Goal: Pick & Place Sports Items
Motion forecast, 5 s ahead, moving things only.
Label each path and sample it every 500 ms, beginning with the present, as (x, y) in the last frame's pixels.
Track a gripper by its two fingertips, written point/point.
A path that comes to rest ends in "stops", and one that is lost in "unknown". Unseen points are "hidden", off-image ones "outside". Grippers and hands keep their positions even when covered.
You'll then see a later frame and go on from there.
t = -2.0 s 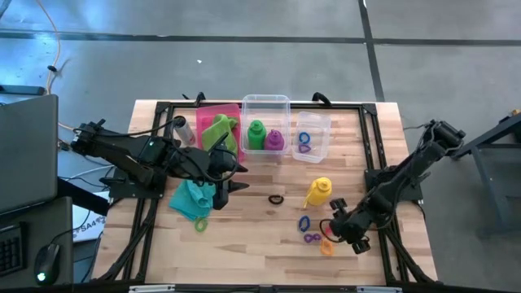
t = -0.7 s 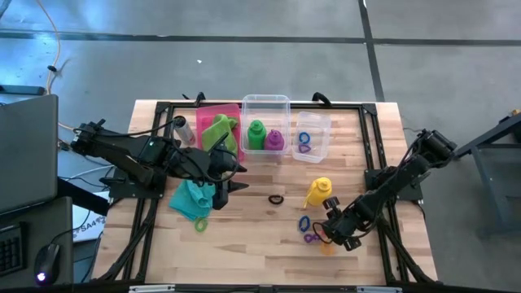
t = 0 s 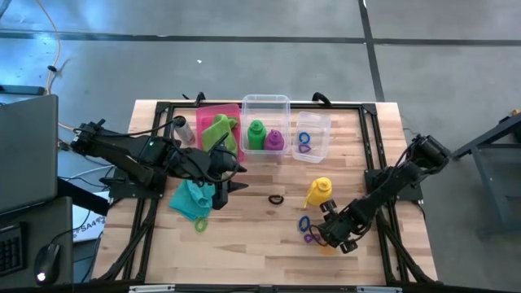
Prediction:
red elastic ring: hidden hidden (329, 231) (331, 221) (314, 198) (307, 171) (311, 142) (313, 123) (310, 120) (311, 132) (313, 136)
robot's left gripper: (247, 171)/(248, 185) (247, 174)/(248, 188) (247, 172)/(248, 186) (248, 165)/(250, 178) (248, 164)/(250, 178) (248, 162)/(250, 176) stops
robot's right gripper: (330, 235)/(327, 228) (328, 232)/(328, 231) (333, 228)/(333, 228) (334, 222)/(334, 221) (314, 199)/(314, 199) (304, 170)/(305, 169) (308, 141)/(308, 141) (311, 122)/(311, 122) (308, 120)/(308, 119) (306, 122)/(309, 119) (314, 118)/(318, 115)

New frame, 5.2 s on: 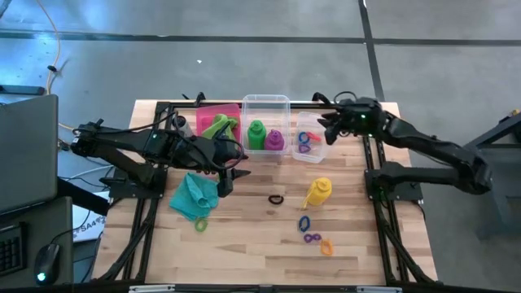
robot's right gripper: (317, 120)/(320, 116) (317, 139)/(317, 135) (319, 153)/(316, 145) (332, 171)/(322, 156) (330, 182)/(324, 165) (329, 192)/(324, 176) (320, 183)/(319, 165) (325, 189)/(323, 171) (323, 193)/(321, 175) (322, 197)/(320, 180) (324, 196)/(323, 179)

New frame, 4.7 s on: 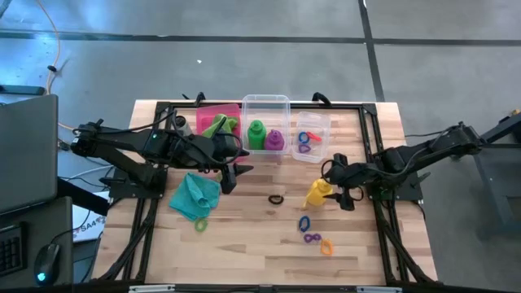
yellow bottle: (319, 191) (320, 191) (320, 191) (320, 191) (318, 188) (312, 166) (304, 133) (286, 111) (276, 99) (273, 102) (271, 108)
robot's left gripper: (250, 154)/(253, 167) (250, 154)/(253, 167) (250, 154)/(253, 167) (250, 154)/(253, 167) (249, 154)/(253, 167) (245, 151)/(249, 163) (245, 151)/(249, 164) (235, 141)/(239, 155) (222, 122)/(225, 136) (224, 103)/(225, 115) (237, 104)/(239, 116)
robot's right gripper: (323, 197)/(321, 180) (324, 196)/(323, 179) (323, 195)/(322, 178) (322, 193)/(322, 181) (323, 191)/(323, 179) (319, 170)/(319, 157) (314, 131)/(318, 119) (293, 110)/(298, 99) (279, 93)/(284, 85) (280, 94)/(286, 86) (272, 103)/(277, 95)

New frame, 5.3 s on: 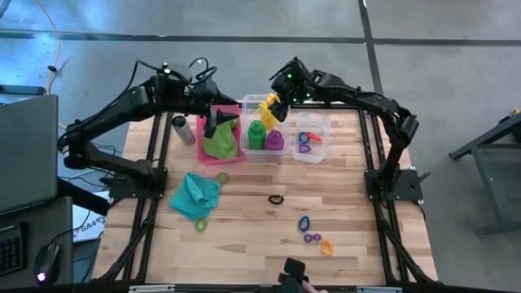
robot's left gripper: (237, 104)/(239, 116) (237, 103)/(239, 114) (237, 103)/(239, 114) (237, 103)/(239, 114) (237, 103)/(239, 115) (239, 108)/(240, 120) (243, 123)/(243, 136) (249, 137)/(249, 151) (256, 143)/(257, 156) stops
robot's right gripper: (269, 108)/(273, 100) (268, 111)/(273, 103) (269, 111)/(274, 103) (269, 113)/(276, 102) (277, 107)/(286, 97) (285, 119)/(291, 107) (298, 157)/(299, 142) (324, 191)/(314, 175) (328, 209)/(315, 193) (316, 220)/(302, 205) (312, 222)/(300, 208)

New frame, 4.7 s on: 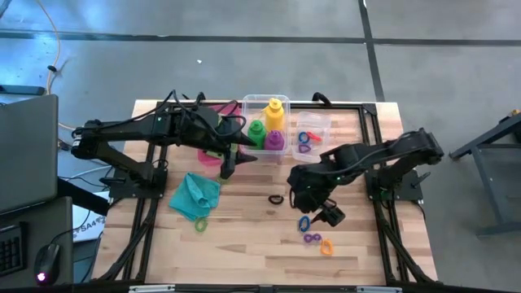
blue elastic ring: (304, 224) (304, 224) (304, 224) (304, 224) (304, 225) (304, 225) (303, 225) (303, 221) (308, 202) (310, 174) (312, 147)
robot's left gripper: (257, 146)/(257, 159) (257, 146)/(257, 159) (257, 145)/(257, 157) (256, 145)/(258, 157) (256, 144)/(258, 156) (257, 143)/(258, 156) (258, 143)/(259, 155) (258, 143)/(259, 155) (258, 142)/(260, 155) (262, 139)/(263, 151) (262, 138)/(264, 151)
robot's right gripper: (312, 223)/(298, 209) (316, 229)/(303, 216) (312, 234)/(300, 221) (310, 229)/(300, 216) (311, 233)/(300, 220) (307, 231)/(300, 221) (303, 226)/(302, 224) (304, 220)/(304, 220) (310, 203)/(310, 203) (312, 174)/(312, 174) (314, 149)/(314, 149)

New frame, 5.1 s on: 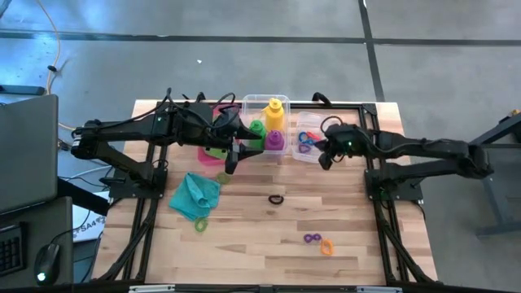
blue elastic ring: (313, 142) (312, 125) (310, 128) (307, 146) stops
robot's left gripper: (262, 138)/(264, 151) (262, 138)/(264, 151) (256, 139)/(257, 152) (228, 148)/(230, 161) (209, 179)/(205, 192) (200, 182)/(194, 195) (204, 189)/(198, 201) (197, 193)/(191, 204) (198, 192)/(193, 203) (203, 193)/(198, 204) (197, 198)/(193, 208)
robot's right gripper: (315, 144)/(315, 144) (313, 127)/(313, 127) (309, 130)/(311, 127) (307, 130)/(312, 124) (309, 128)/(314, 122) (309, 129)/(314, 124) (307, 134)/(312, 130) stops

